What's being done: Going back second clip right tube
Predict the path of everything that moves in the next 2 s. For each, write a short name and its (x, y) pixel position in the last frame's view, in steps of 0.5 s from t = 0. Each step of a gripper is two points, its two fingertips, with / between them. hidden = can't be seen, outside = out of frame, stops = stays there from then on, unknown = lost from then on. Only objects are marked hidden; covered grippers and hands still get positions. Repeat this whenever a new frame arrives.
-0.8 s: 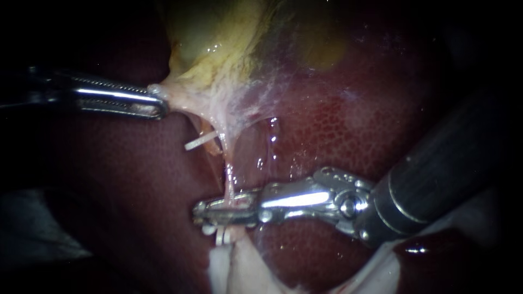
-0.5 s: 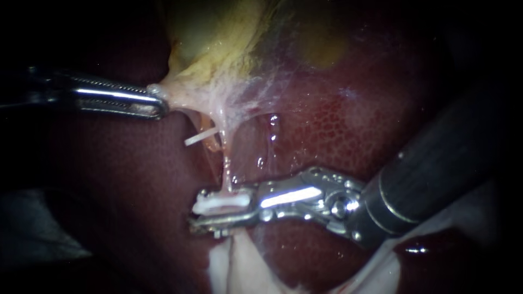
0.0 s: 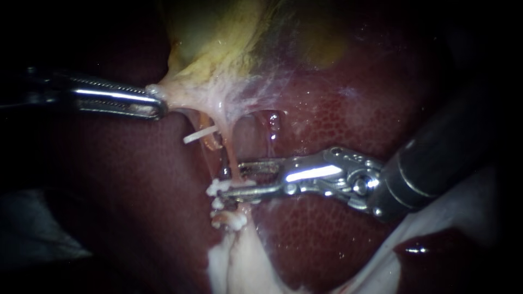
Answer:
white surgical clip: (230, 187) (230, 188) (237, 190) (244, 193) (248, 194)
left gripper: (165, 102)/(161, 114) (163, 103)/(159, 115) (177, 109)/(172, 120) (191, 115)/(186, 126) (199, 119)/(195, 129)
right gripper: (223, 171)/(217, 199) (260, 164)/(253, 204) (286, 154)/(281, 199) (312, 144)/(310, 193) (328, 138)/(327, 190)

